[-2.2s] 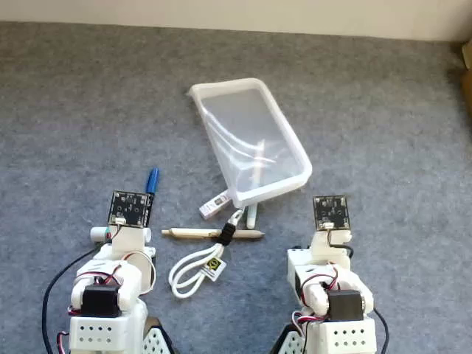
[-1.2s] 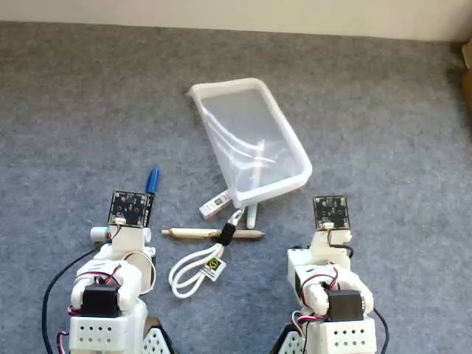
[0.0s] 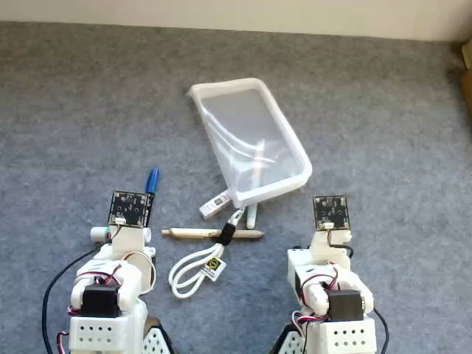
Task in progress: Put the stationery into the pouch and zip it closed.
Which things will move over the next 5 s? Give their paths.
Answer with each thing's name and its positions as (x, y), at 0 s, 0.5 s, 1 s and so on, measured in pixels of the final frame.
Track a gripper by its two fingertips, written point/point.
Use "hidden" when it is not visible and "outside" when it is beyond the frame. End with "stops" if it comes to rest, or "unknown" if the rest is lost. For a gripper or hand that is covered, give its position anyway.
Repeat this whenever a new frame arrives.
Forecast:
right gripper: (298, 246)/(309, 246) (298, 246)/(309, 246) (301, 246)/(313, 246) (312, 229)/(323, 229) (323, 209)/(335, 209) (323, 196)/(336, 196) (274, 210)/(292, 208) (226, 224)/(249, 220) (226, 233)/(247, 228) (229, 240)/(246, 234) (242, 242)/(251, 237)

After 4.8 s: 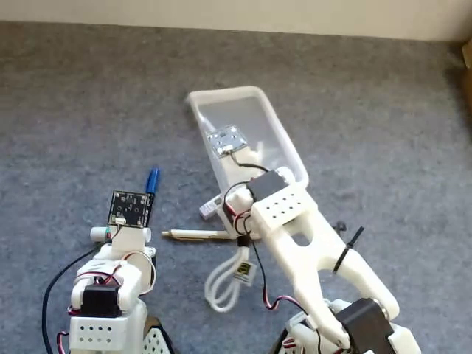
beige pen: (213, 235) (213, 235) (213, 235) (213, 235) (204, 236) stops
right gripper: (237, 240)/(248, 236) (248, 245)/(257, 238) (248, 244)/(258, 239) (248, 246)/(258, 241) (248, 246)/(259, 241) (253, 247)/(264, 242) (259, 248)/(269, 242) (265, 249)/(275, 243) (265, 247)/(275, 241) (263, 245)/(274, 239) (259, 239)/(269, 233)

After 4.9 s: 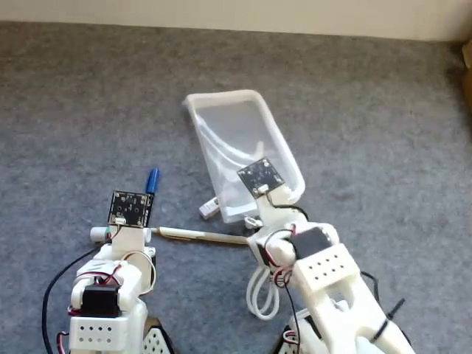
translucent zipper pouch with white cord: (243, 154) (250, 153) (250, 151) (251, 148) (250, 146) (249, 148) (245, 148) (241, 144) (239, 144) (239, 144) (243, 150)
left gripper: (142, 252)/(134, 251) (142, 252)/(134, 251) (148, 248)/(140, 246) (177, 216)/(149, 209) (216, 209)/(181, 195) (240, 210)/(205, 190) (229, 196)/(198, 183) (216, 190)/(201, 184) (209, 187)/(200, 183) (205, 187)/(198, 183) (216, 195)/(195, 185)
right gripper: (260, 240)/(271, 235) (254, 231)/(264, 225) (251, 223)/(261, 218) (250, 210)/(261, 204) (250, 205)/(261, 199) (245, 210)/(257, 203) (243, 217)/(255, 210) (245, 217)/(257, 210) (255, 213)/(267, 206) (261, 211)/(272, 205) (248, 218)/(259, 210)

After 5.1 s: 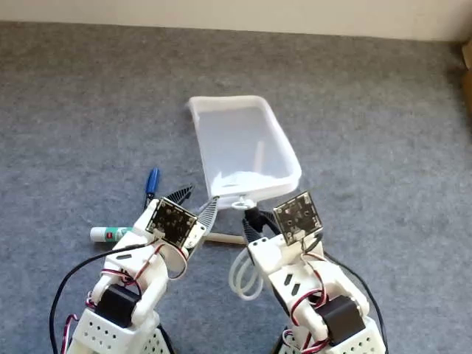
translucent zipper pouch with white cord: (243, 151) (242, 152) (239, 151) (243, 154) (227, 155) (220, 153) (215, 152) (205, 154) (195, 156) (177, 153) (159, 150)
left gripper: (218, 196)/(194, 186) (220, 197)/(195, 186) (211, 192)/(198, 185) (197, 187)/(191, 182) (180, 185)/(174, 182) (174, 184)/(168, 182) (170, 183)/(164, 181) (162, 181)/(155, 179) (153, 180)/(146, 177) (135, 166)/(128, 164) (114, 150)/(108, 148)
right gripper: (245, 219)/(256, 211) (245, 217)/(256, 209) (246, 219)/(257, 211) (251, 217)/(262, 210) (269, 210)/(281, 203) (276, 204)/(288, 199) (280, 200)/(293, 195) (284, 199)/(308, 195) (288, 199)/(322, 195) stops

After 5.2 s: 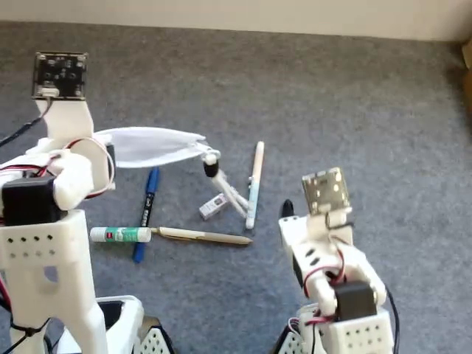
pastel pink and blue pen: (255, 185) (255, 185) (255, 185) (255, 185) (255, 185) (256, 179) (256, 174) (248, 157) (226, 123) (204, 92) (187, 81)
right gripper: (288, 200)/(321, 192) (264, 177)/(295, 172) (246, 159)/(274, 155) (250, 156)/(272, 154) (254, 154)/(269, 153) (254, 145)/(267, 144) (254, 135)/(265, 135) (245, 114)/(256, 112) (223, 73)/(238, 71) (202, 38)/(222, 35) (191, 38)/(211, 34)

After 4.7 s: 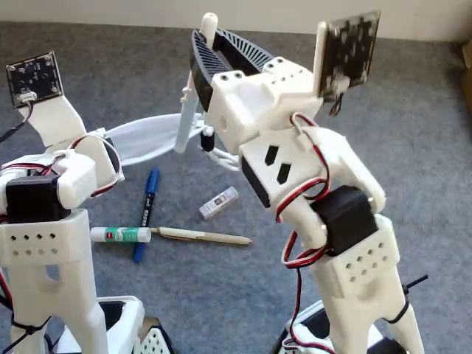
translucent zipper pouch with white cord: (150, 139) (150, 139) (150, 139) (138, 137) (127, 135) (120, 134) stops
pastel pink and blue pen: (195, 83) (181, 79) (164, 117) (150, 127) (137, 138) (128, 144) stops
left gripper: (107, 144)/(101, 144) (107, 144)/(101, 144) (107, 144)/(101, 144) (95, 144)/(89, 144) (84, 143)/(78, 144) (77, 143)/(71, 144) stops
right gripper: (196, 31)/(217, 29) (188, 42)/(207, 37) (145, 86)/(162, 77) (157, 92)/(177, 80) (169, 99)/(192, 83) (179, 103)/(204, 87) (191, 101)/(217, 91) (194, 115)/(222, 107) (206, 142)/(234, 138) (213, 180)/(239, 185) (214, 190)/(235, 199)

